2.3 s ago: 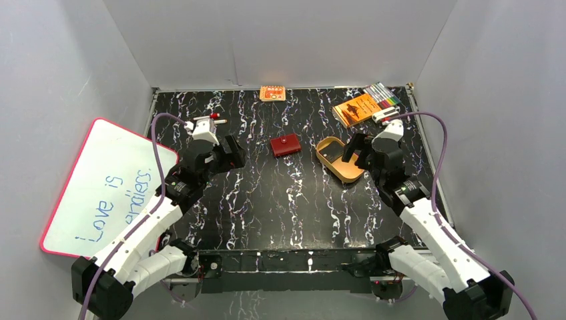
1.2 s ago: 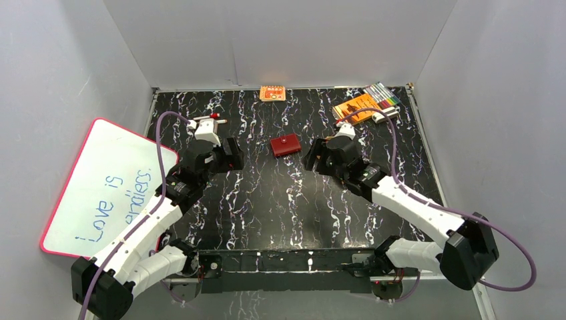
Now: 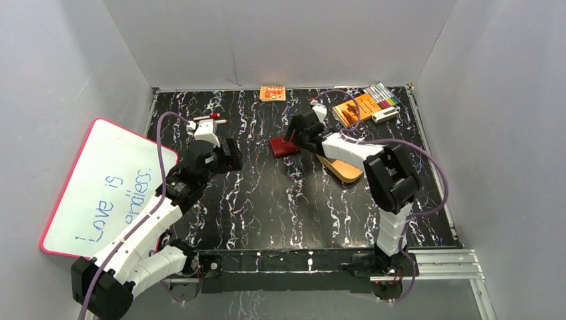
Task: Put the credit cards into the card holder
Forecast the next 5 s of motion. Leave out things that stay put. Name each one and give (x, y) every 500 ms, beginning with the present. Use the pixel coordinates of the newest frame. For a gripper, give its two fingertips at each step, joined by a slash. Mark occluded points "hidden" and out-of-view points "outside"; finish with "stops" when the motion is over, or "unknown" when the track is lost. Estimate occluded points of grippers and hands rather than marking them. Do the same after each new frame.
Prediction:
red card holder: (286, 145) (286, 145) (285, 146) (283, 152) (281, 158) (280, 159) (280, 159) (277, 162) stops
robot's right gripper: (288, 137)/(303, 143) (289, 130)/(305, 135) (286, 136)/(302, 140) (285, 152)/(300, 156) (281, 162)/(299, 164) (283, 135)/(300, 135) (278, 144)/(293, 143) (280, 166)/(292, 165) (281, 161)/(295, 161) (282, 162)/(292, 161) (284, 167)/(288, 167)

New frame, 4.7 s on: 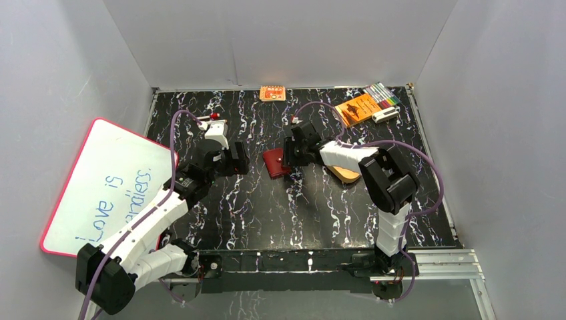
red card holder: (277, 163) (277, 164) (280, 184) (281, 190) stops
robot's left gripper: (224, 160)/(248, 159) (224, 160)/(248, 160) (225, 160)/(249, 160) (241, 172)/(258, 168) (267, 190)/(272, 188) (271, 193)/(274, 191) (271, 193)/(274, 192) (271, 187)/(275, 184) (276, 189)/(279, 188) stops
robot's right gripper: (283, 164)/(291, 164) (286, 169)/(287, 169) (291, 189)/(291, 189) (295, 193)/(303, 193) (286, 192)/(293, 190) (280, 190)/(288, 187) (283, 191)/(291, 188) stops

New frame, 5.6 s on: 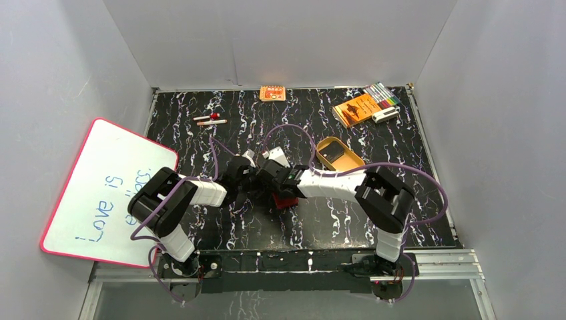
red card holder: (283, 193) (283, 193) (283, 193) (284, 194) (282, 196) (280, 197) (277, 197) (274, 198) (271, 198) (271, 200) (277, 200)
robot's left gripper: (279, 189)/(280, 188) (279, 189)/(280, 188) (279, 189)/(280, 188) (279, 190)/(280, 189) (276, 190)/(282, 186) (259, 184)/(275, 176) (258, 196)/(273, 188) (263, 198)/(272, 194) (258, 198)/(261, 197) (242, 203)/(256, 198) (244, 182)/(262, 176)
robot's right gripper: (284, 191)/(293, 187) (285, 190)/(290, 188) (288, 187)/(288, 187) (298, 186)/(298, 186) (302, 185)/(302, 185) (292, 187)/(292, 187) (283, 186)/(283, 186) (285, 187)/(285, 187) (295, 190)/(295, 190) (300, 194)/(300, 194) (300, 195)/(300, 195)

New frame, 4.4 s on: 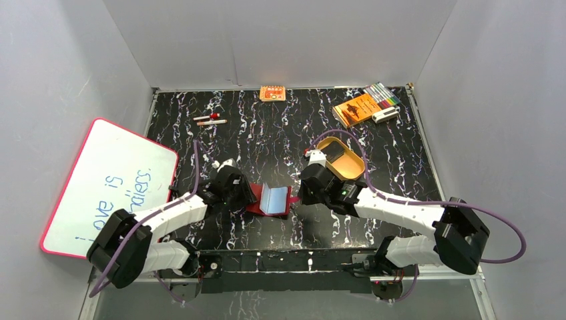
robot's left gripper: (245, 203)/(256, 199) (241, 185)/(258, 179) (270, 181)/(283, 177) (273, 191)/(284, 188) (265, 193)/(273, 191) (255, 198)/(262, 197) (249, 196)/(264, 194) (258, 177)/(274, 174) (278, 190)/(286, 189) (270, 202)/(275, 201) (270, 202)/(274, 201)

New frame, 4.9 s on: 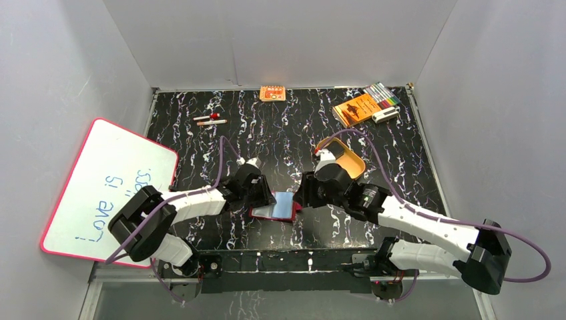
robot's left gripper: (270, 202)/(275, 201) (269, 202)/(273, 201) (269, 202)/(273, 201) (269, 202)/(273, 200) (269, 201)/(273, 200) (269, 201)/(273, 200) (271, 201)/(274, 200) (271, 201)/(274, 200) (270, 202)/(274, 200) (267, 205)/(281, 201) (274, 202)/(289, 199)
robot's right gripper: (293, 197)/(303, 196) (283, 203)/(291, 203) (290, 207)/(297, 208) (290, 207)/(294, 208) (286, 207)/(291, 208) (288, 206)/(294, 208) (285, 203)/(292, 206) (285, 206)/(291, 208) (286, 206)/(286, 206) stops

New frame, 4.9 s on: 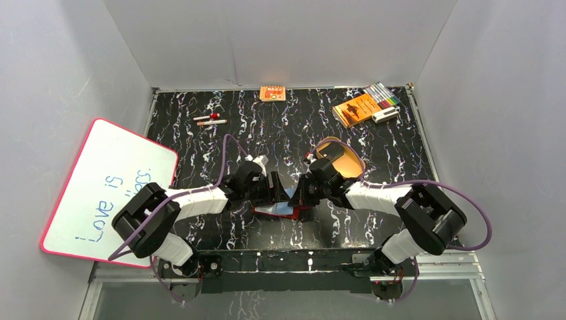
robot's right gripper: (289, 204)/(289, 204) (287, 203)/(290, 204) (285, 202)/(289, 203) (285, 202)/(290, 203) (290, 202)/(294, 203) (289, 202)/(294, 204) (289, 201)/(292, 203) (289, 201)/(292, 203) (297, 201)/(301, 203) (297, 202)/(301, 205) (297, 199)/(297, 199)

